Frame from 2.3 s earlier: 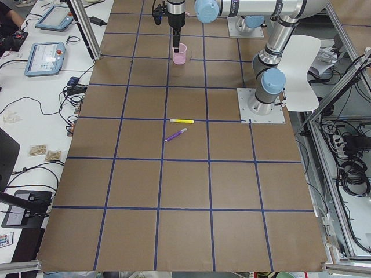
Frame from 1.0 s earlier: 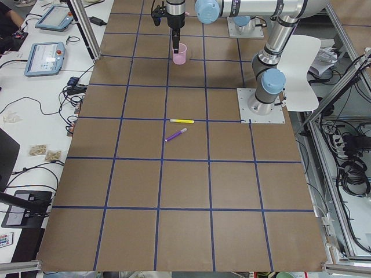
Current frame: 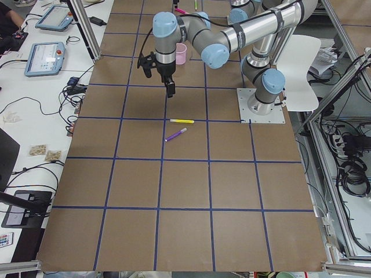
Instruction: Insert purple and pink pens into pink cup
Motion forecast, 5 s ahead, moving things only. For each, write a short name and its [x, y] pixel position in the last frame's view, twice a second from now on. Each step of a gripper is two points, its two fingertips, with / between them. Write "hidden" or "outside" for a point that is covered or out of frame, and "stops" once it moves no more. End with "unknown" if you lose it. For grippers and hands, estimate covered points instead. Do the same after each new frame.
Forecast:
purple pen: [176, 135] [176, 135] [176, 135] [176, 135] [176, 135] [176, 135] [176, 135] [175, 134] [173, 131] [170, 129] [165, 119]
pink pen: [182, 12] [182, 11] [183, 10] [182, 8] [178, 6] [176, 15] [174, 25] [172, 31] [172, 35] [171, 38] hidden
robot's left gripper: [170, 96]/[165, 82] [169, 128]/[162, 113] [167, 140]/[159, 127] [165, 138]/[157, 126] [167, 139]/[159, 128] [169, 140]/[163, 132] [170, 141]/[165, 134] [168, 138]/[167, 136] [163, 135]/[161, 132] [162, 133]/[161, 131] [160, 131]/[159, 129]
robot's right gripper: [177, 8]/[179, 2] [178, 11]/[179, 6] [178, 11]/[179, 8] [178, 10]/[179, 9] [173, 5]/[173, 4] [165, 7]/[166, 6] [164, 23]/[165, 21] [168, 30]/[169, 29] [167, 34]/[168, 32] [167, 36]/[167, 34] [168, 38]/[169, 36]

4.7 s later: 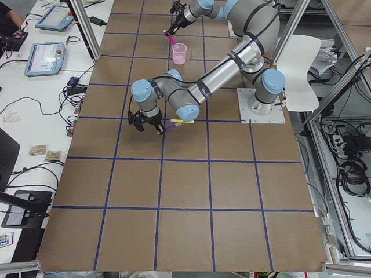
purple pen: [170, 128] [163, 115] [156, 102] [154, 75] [154, 60] [159, 54] [166, 48] [173, 44] [175, 47] [177, 49] [178, 50]
pink pen: [171, 39] hidden hidden [178, 52] stops
robot's left gripper: [162, 133]/[161, 131] [159, 128]/[157, 125] [147, 104]/[146, 101] [144, 77]/[143, 75] [148, 55]/[147, 53] [157, 43]/[155, 42] [162, 41]/[160, 39] [165, 42]/[163, 40] [168, 45]/[166, 43] [170, 45]/[168, 43] [173, 44]/[167, 37]
robot's right gripper: [167, 36]/[167, 34] [168, 39]/[169, 37] [168, 40]/[170, 38] [164, 38]/[168, 30] [162, 22]/[165, 14] [168, 4]/outside outside outside stops

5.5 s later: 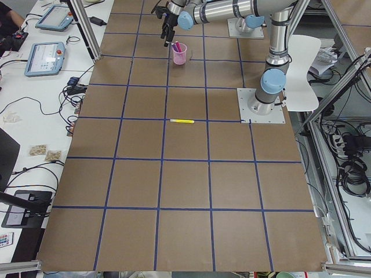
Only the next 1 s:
robot's left gripper: [166, 46]/[163, 38] [162, 53]/[162, 45] [163, 54]/[164, 43]

